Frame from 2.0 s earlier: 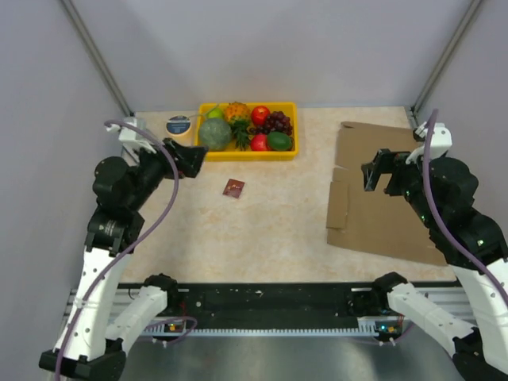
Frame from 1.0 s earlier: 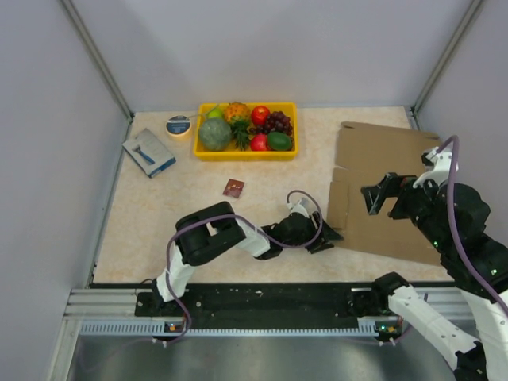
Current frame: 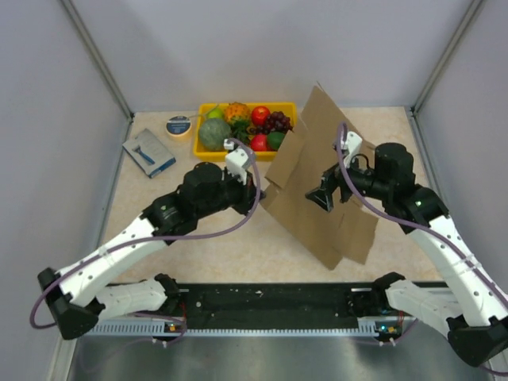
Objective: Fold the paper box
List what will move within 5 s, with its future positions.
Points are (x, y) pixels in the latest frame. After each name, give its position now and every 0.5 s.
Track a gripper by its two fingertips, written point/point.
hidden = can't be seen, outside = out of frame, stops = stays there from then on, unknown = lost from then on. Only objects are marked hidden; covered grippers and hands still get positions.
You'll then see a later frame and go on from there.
brown cardboard box blank: (326, 183) (307, 185) (303, 187) (302, 183) (313, 183) (320, 189) (295, 178) (243, 163) (254, 176) (260, 182) (262, 184)
robot's left gripper: (265, 193)/(265, 193) (242, 197)/(242, 197) (243, 197)/(243, 197) (215, 178)/(240, 197) (218, 175)/(244, 189) (258, 189)/(260, 196) (238, 171)/(238, 171) (193, 174)/(193, 174) (211, 174)/(211, 174) (218, 176)/(218, 176) (220, 178)/(220, 178)
robot's right gripper: (306, 194)/(323, 173) (256, 196)/(256, 173) (249, 196)/(248, 187) (246, 181)/(246, 181) (267, 143)/(267, 143) (282, 142)/(282, 142) (303, 149)/(329, 127) (322, 157)/(346, 120) (268, 135)/(284, 94) (265, 140)/(268, 113) (259, 130)/(264, 107)

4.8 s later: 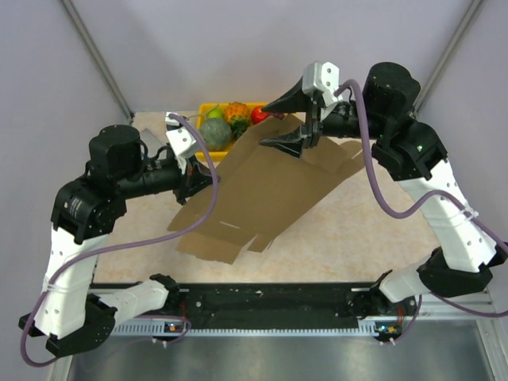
brown cardboard box blank: (262, 184) (262, 184) (266, 159) (282, 191) (298, 209) (304, 206) (303, 206) (298, 211) (303, 214) (298, 214) (297, 214)
robot's left gripper: (219, 178)/(219, 178) (218, 173)/(220, 177) (93, 165)/(128, 185) (159, 147)/(191, 151) (201, 144)/(224, 139) (219, 148)/(239, 146) (229, 161)/(243, 159) (241, 159)/(241, 159) (252, 158)/(252, 158) (249, 159)/(249, 159) (245, 155)/(248, 157)
robot's right gripper: (258, 140)/(261, 111) (259, 127)/(259, 127) (288, 86)/(288, 86) (344, 102)/(344, 102) (350, 125)/(350, 125) (345, 120)/(345, 120) (346, 122)/(346, 122) (351, 122)/(357, 123) (315, 133)/(330, 121) (299, 145)/(305, 134) (290, 145)/(290, 145)

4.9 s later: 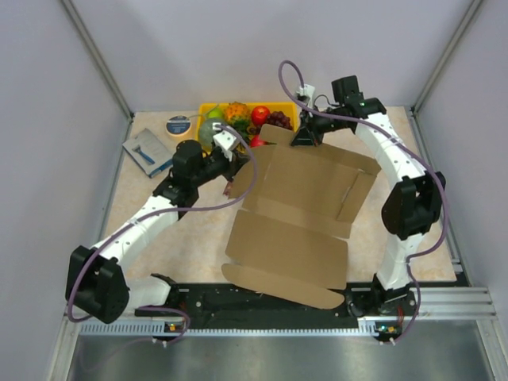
brown cardboard box blank: (298, 214) (296, 209) (292, 210) (289, 211) (289, 211) (291, 216) (283, 215) (286, 212) (289, 210) (291, 209) (294, 209)
robot's left gripper: (248, 157)/(249, 157) (226, 137)/(233, 139) (247, 104)/(249, 106) (275, 130)/(275, 133) (284, 136)/(285, 141) (284, 144)/(284, 144) (276, 143)/(276, 143) (189, 144)/(207, 146) (209, 194)/(215, 190) (234, 190)/(235, 190) (234, 196)/(239, 194)
robot's right gripper: (290, 144)/(290, 144) (294, 142)/(294, 142) (291, 143)/(291, 143) (284, 144)/(284, 144) (283, 144)/(283, 144) (286, 149)/(287, 144) (297, 150)/(297, 150) (301, 144)/(301, 144) (302, 142)/(302, 142) (302, 139)/(302, 139) (303, 137)/(303, 137)

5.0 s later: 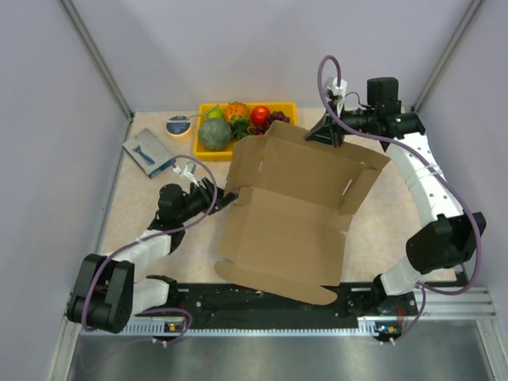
brown cardboard box blank: (294, 210) (286, 221) (287, 225) (288, 226) (291, 223) (289, 226) (286, 230) (286, 230) (285, 230) (281, 224) (276, 218)
robot's left gripper: (233, 197)/(238, 194) (223, 206)/(232, 202) (208, 205)/(220, 199) (230, 194)/(242, 192) (245, 202)/(252, 202) (257, 194)/(258, 194) (249, 202)/(260, 201) (235, 176)/(252, 178) (253, 159)/(268, 166) (257, 156)/(257, 156) (249, 156)/(249, 156)
robot's right gripper: (304, 138)/(304, 138) (294, 152)/(294, 152) (297, 156)/(297, 156) (297, 155)/(297, 155) (298, 153)/(298, 153) (297, 156)/(297, 156) (295, 167)/(295, 167) (296, 167)/(296, 167) (297, 166)/(297, 166) (290, 166)/(303, 145) (342, 164)/(374, 168)

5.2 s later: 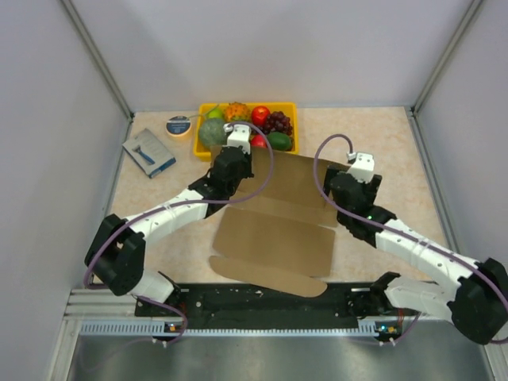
robot's left gripper: (248, 156)/(248, 156) (248, 158)/(248, 158) (242, 159)/(242, 159) (242, 160)/(242, 160) (240, 163)/(240, 163) (238, 168)/(238, 168) (238, 167)/(238, 167) (238, 166)/(238, 166) (238, 166)/(238, 166) (237, 168)/(237, 168) (236, 169)/(236, 169)
robot's right gripper: (333, 179)/(362, 185) (337, 172)/(361, 181) (383, 184)/(403, 197) (329, 186)/(355, 184) (354, 180)/(362, 181) (355, 185)/(355, 185) (303, 169)/(321, 182) (310, 176)/(311, 177) (336, 183)/(337, 184) (348, 177)/(352, 179) (334, 177)/(348, 182)

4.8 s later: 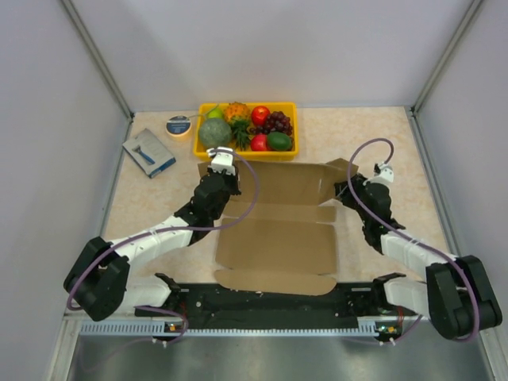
brown cardboard box blank: (277, 224) (278, 224) (280, 223) (276, 222) (274, 222) (274, 220) (280, 222) (286, 222) (289, 221) (295, 222) (298, 223)
robot's left gripper: (237, 169)/(237, 169) (235, 171)/(235, 171) (235, 171)/(235, 171) (233, 168)/(233, 168) (233, 167)/(233, 167) (237, 165)/(237, 165) (243, 164)/(243, 164) (226, 179)/(240, 179) (222, 217)/(222, 216) (237, 206)/(237, 206) (253, 199)/(253, 199)
robot's right gripper: (337, 183)/(344, 187) (342, 179)/(344, 179) (334, 175)/(351, 182) (312, 195)/(329, 209) (286, 150)/(289, 166) (277, 147)/(278, 157) (280, 156)/(280, 158) (288, 164)/(288, 164) (292, 166)/(292, 166) (294, 168)/(294, 168) (297, 171)/(297, 171)

